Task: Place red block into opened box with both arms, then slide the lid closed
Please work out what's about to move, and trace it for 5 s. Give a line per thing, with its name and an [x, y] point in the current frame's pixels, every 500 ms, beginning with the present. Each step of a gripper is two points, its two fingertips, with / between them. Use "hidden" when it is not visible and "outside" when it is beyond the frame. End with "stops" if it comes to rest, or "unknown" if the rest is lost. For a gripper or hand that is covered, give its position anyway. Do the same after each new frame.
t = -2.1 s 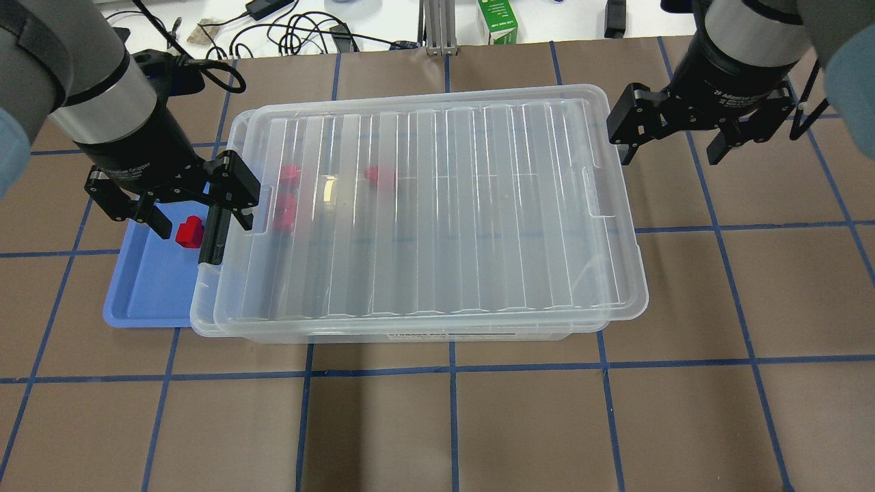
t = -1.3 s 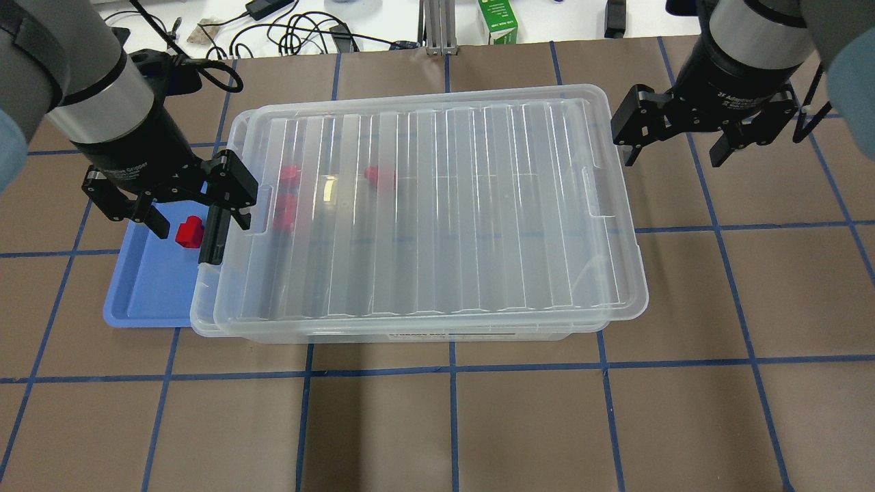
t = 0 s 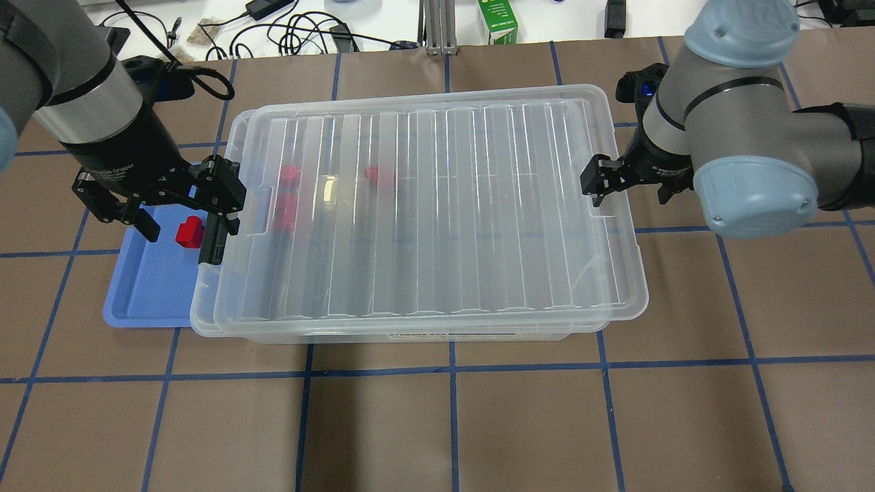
clear plastic lid: [429, 210] [430, 211] [436, 212] [465, 210] [498, 209] [539, 208] [576, 209] [588, 210] stops
red block: [190, 232] [190, 232] [190, 232] [190, 232] [190, 232] [190, 232] [189, 233] [181, 232] [166, 201] [150, 171] [190, 158]
robot's left gripper: [159, 238]/[232, 231] [108, 223]/[175, 216] [79, 218]/[138, 213] [101, 216]/[154, 211] [126, 226]/[174, 221] [149, 236]/[193, 231] [160, 241]/[201, 237] [178, 245]/[196, 243] [174, 227]/[190, 226] [150, 184]/[168, 184] [158, 155]/[179, 154]
robot's right gripper: [598, 200]/[659, 198] [615, 201]/[675, 198] [621, 205]/[680, 200] [638, 204]/[697, 197] [681, 201]/[739, 192] [723, 201]/[781, 189] [765, 206]/[823, 193] [776, 207]/[835, 195] [794, 187]/[858, 175] [853, 161]/outside [795, 144]/outside

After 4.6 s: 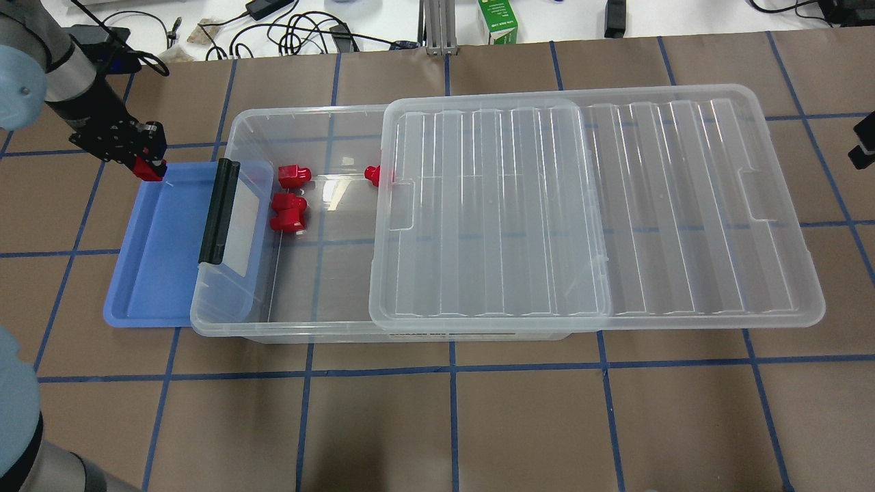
red block: [148, 165] [199, 156] [246, 163] [287, 200] [304, 218] [309, 227] [314, 237] [319, 241] stops
robot's left gripper: [145, 178]/[164, 178] [169, 153]/[190, 152] [257, 176]/[278, 173] [294, 214]/[314, 212] [305, 232]/[323, 231] [306, 241]/[324, 239] [311, 248]/[328, 247] [309, 252]/[333, 250] [287, 225]/[335, 222] [250, 175]/[307, 171] [204, 174]/[273, 168]
robot's right gripper: [856, 160]/outside [769, 140]/[854, 137] [650, 133]/[729, 135] [639, 134]/[717, 136] stops

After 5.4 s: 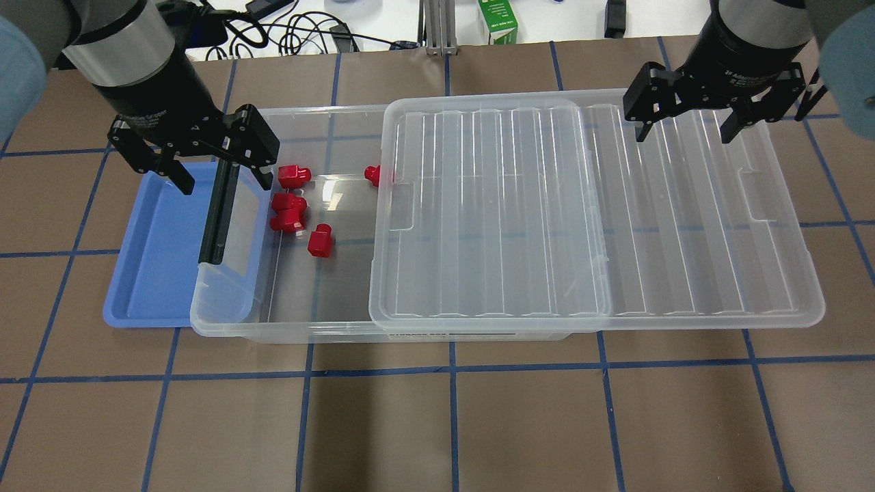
clear plastic lid: [588, 210] [588, 210] [588, 210] [588, 210] [588, 210] [588, 210] [586, 210] [578, 210] [558, 209] [529, 208] [498, 208]
robot's left gripper: [194, 191]/[266, 186] [191, 200]/[264, 195] [191, 201]/[263, 196] [183, 201]/[256, 195] stops
robot's right gripper: [642, 135]/[720, 137] [642, 135]/[720, 136] [643, 134]/[722, 136] [738, 126]/[818, 117] outside [845, 200]/outside [813, 213]/outside [779, 206]/[841, 206] [763, 202]/[824, 201] [732, 194]/[793, 194] [702, 190]/[763, 190]

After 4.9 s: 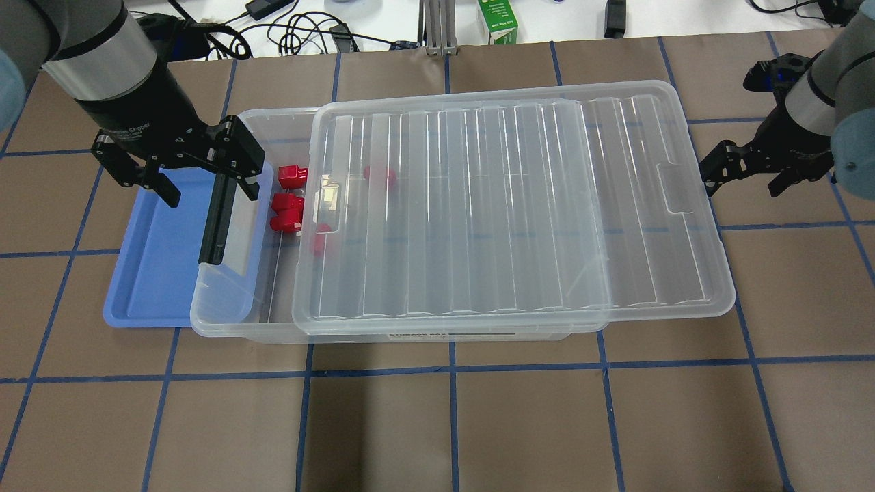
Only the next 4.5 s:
clear plastic lid: [506, 208] [476, 209] [448, 211] [431, 212] [422, 212] stops
robot's right gripper: [710, 191]/[771, 191] [682, 189]/[743, 190] [651, 186]/[711, 188] [632, 186]/[693, 188] [623, 186]/[683, 188] [627, 165]/[689, 166] [652, 127]/[724, 128] [671, 121]/[752, 123] [636, 125]/[717, 129] [601, 134]/[679, 138]

